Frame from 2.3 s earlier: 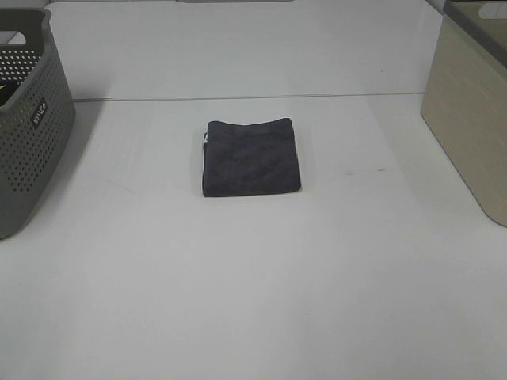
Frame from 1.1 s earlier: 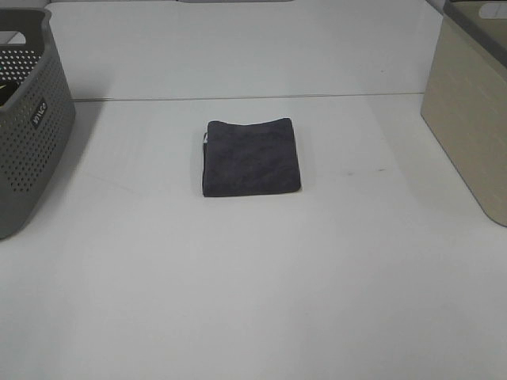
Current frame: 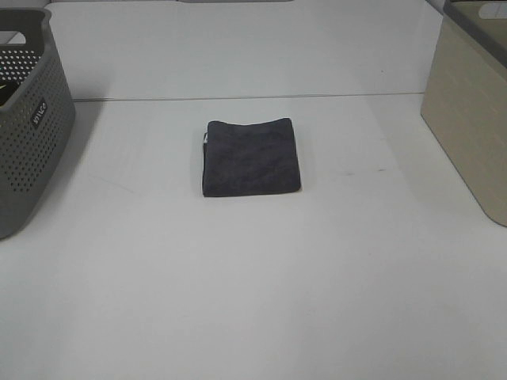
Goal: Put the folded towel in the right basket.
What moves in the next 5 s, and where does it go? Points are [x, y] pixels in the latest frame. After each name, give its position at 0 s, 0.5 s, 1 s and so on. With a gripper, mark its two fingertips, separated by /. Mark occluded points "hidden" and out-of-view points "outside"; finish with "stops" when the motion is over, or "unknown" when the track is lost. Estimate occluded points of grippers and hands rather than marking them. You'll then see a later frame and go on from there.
black gripper: outside outside outside outside outside outside outside [354, 55]/[400, 68] [312, 110]/[349, 121] [282, 142]/[313, 153] [276, 147]/[298, 156]

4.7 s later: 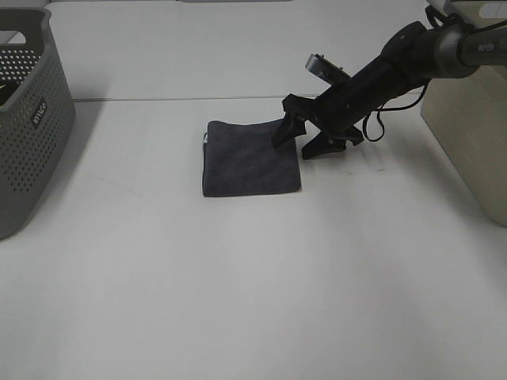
dark folded towel: [251, 158] [251, 158] [247, 159] [291, 130] [367, 80] [442, 31] [491, 19] hidden hidden hidden hidden
black gripper: [275, 144]/[304, 157] [277, 150]/[293, 155] [275, 154]/[285, 155] outside outside outside outside outside outside outside outside

